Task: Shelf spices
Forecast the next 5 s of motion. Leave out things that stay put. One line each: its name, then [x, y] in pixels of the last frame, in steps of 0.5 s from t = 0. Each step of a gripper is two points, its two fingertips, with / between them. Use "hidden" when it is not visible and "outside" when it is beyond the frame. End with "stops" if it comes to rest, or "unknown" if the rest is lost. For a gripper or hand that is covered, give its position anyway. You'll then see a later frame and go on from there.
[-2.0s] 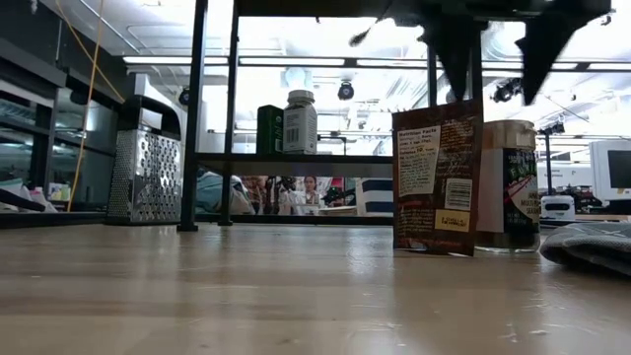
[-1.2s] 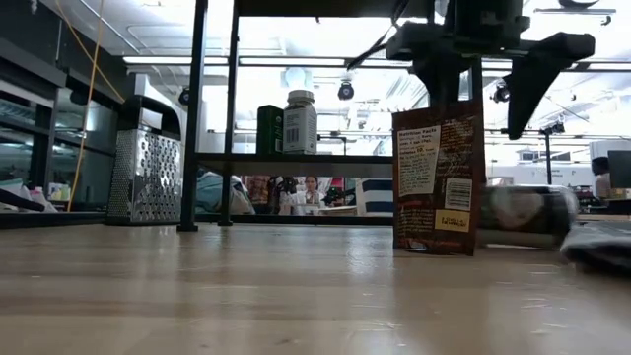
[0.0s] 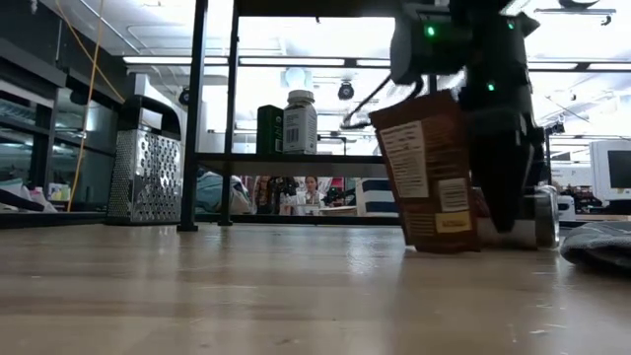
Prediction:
red-brown seasoning pouch: [428, 173] [411, 202] [393, 231] [386, 243] stops
robot's right gripper: [500, 232]/[514, 230] [482, 160]/[489, 166] outside outside outside outside outside outside outside outside outside

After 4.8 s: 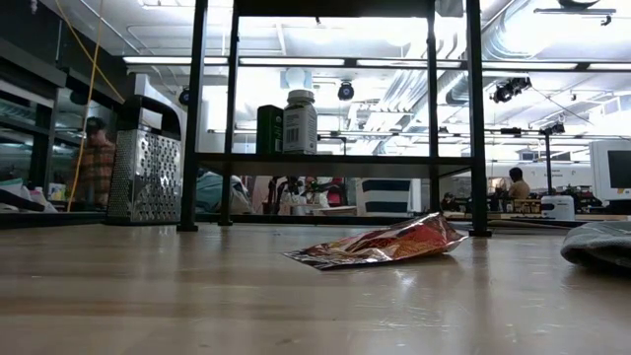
spice jar with gold lid: hidden hidden hidden hidden hidden hidden hidden hidden hidden [276, 2] [303, 14]

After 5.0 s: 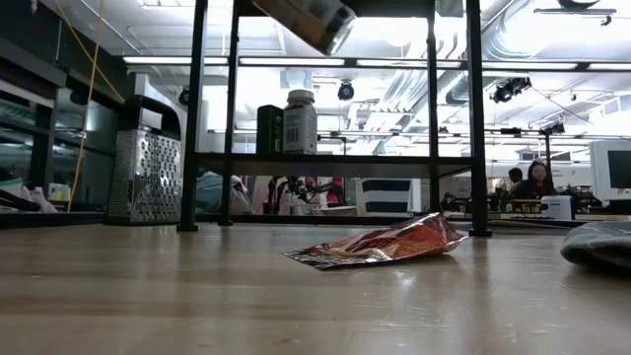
spice jar with gold lid: [303, 14] [319, 12] [305, 10] [307, 8] [331, 6] [345, 4] [343, 3] [348, 26] [354, 50] [374, 95] [362, 119]
robot's right gripper: outside outside outside outside outside/[324, 0] outside/[327, 6] outside/[324, 4] [335, 4]/[346, 17] [328, 39]/[360, 58] [353, 93]/[383, 104] [340, 122]/[370, 127]

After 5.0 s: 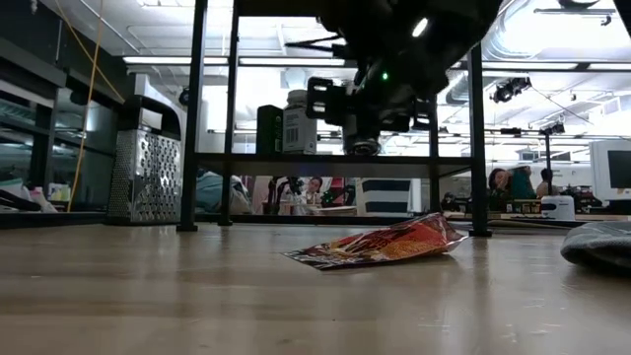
robot's left gripper: outside outside outside outside outside outside [205, 13]/outside [176, 70]/outside [163, 101]/[182, 11] [175, 38]/outside outside
robot's right gripper: [340, 122]/[370, 127] [340, 136]/[373, 141] [323, 134]/[365, 138] [328, 82]/[370, 86] outside/[352, 7] [457, 55]/[465, 95] [412, 177]/[446, 208] [404, 201]/[445, 231] [409, 217]/[427, 231] [414, 160]/[415, 160] outside

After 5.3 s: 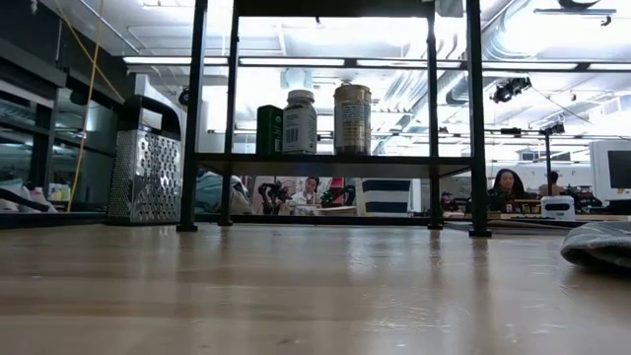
red-brown seasoning pouch: hidden hidden hidden hidden [208, 15] [299, 14] [392, 14] [403, 18] [368, 18] [388, 11] [392, 5]

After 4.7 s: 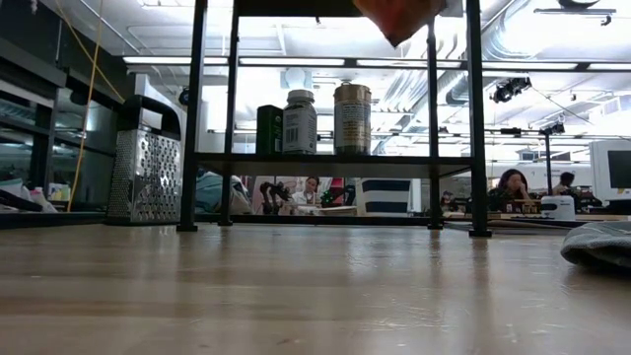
red-brown seasoning pouch: [398, 7] [387, 4] [431, 22] [408, 61] [393, 92] [397, 106] [404, 113] [408, 116] stops
robot's right gripper: outside outside outside [408, 41]/[408, 41] [394, 70]/[394, 70] [403, 92]/[403, 92] [404, 95]/[404, 95] [395, 92]/[410, 95] [384, 86]/[406, 87] [393, 28]/[415, 29] outside

